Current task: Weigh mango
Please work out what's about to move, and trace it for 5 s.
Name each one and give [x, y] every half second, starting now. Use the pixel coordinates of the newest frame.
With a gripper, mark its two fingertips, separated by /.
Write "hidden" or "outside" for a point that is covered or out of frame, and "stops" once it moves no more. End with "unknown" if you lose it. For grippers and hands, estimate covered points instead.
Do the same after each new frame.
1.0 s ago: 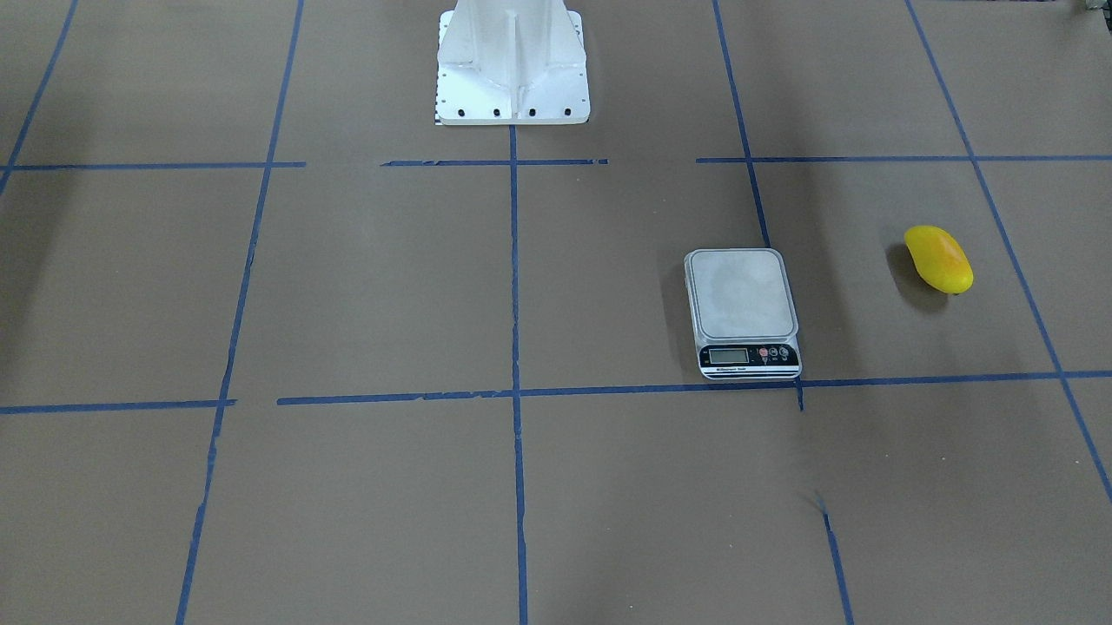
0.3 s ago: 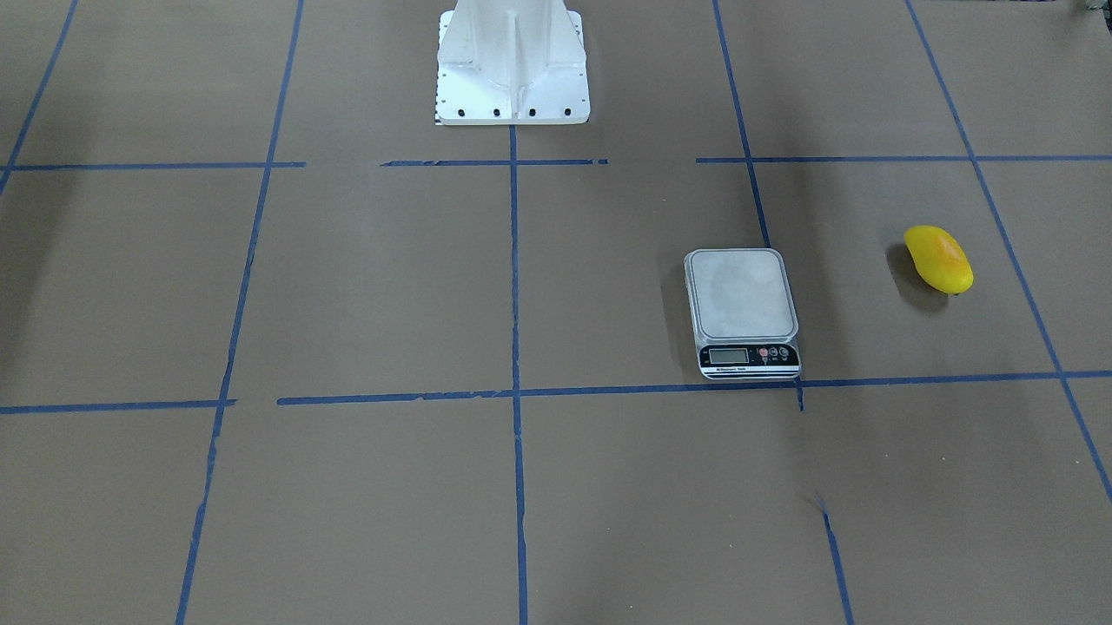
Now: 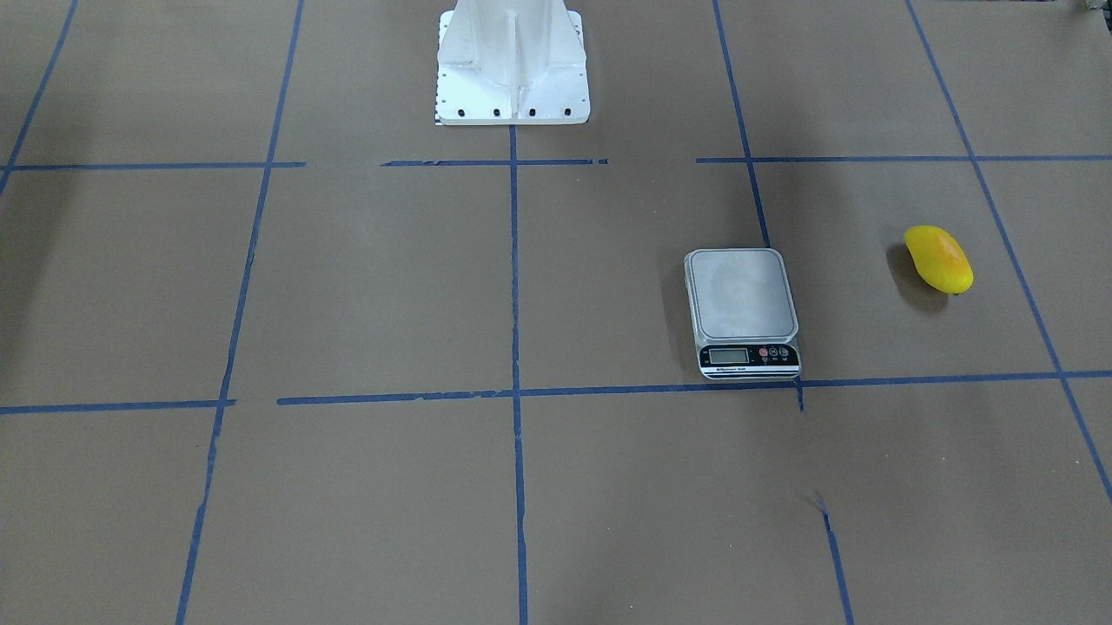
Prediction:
yellow mango: [938, 259] [938, 259] [938, 259] [938, 259] [938, 259] [936, 242] [929, 233] [865, 255] [801, 278] [786, 284] [776, 288]
robot's left gripper: outside [1100, 236]/[1042, 241] [1016, 250]/[964, 259] [977, 255]/[927, 262] [958, 256]/[911, 263] [942, 254]/[909, 256] [956, 233]/[918, 234] [907, 260]/[864, 264] [810, 277]/[771, 280] [787, 288]/[750, 291] [775, 293]/[738, 295]

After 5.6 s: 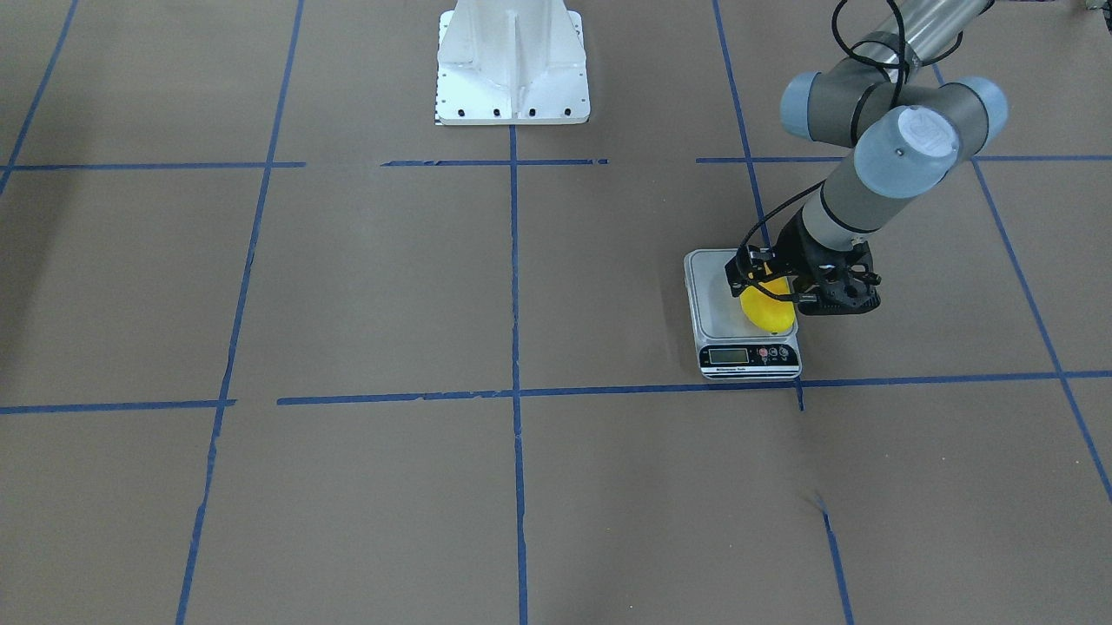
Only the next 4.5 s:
robot's left gripper: [790, 291]/[732, 292] [878, 281]/[813, 282] [1077, 272]/[996, 266] outside outside outside outside stops

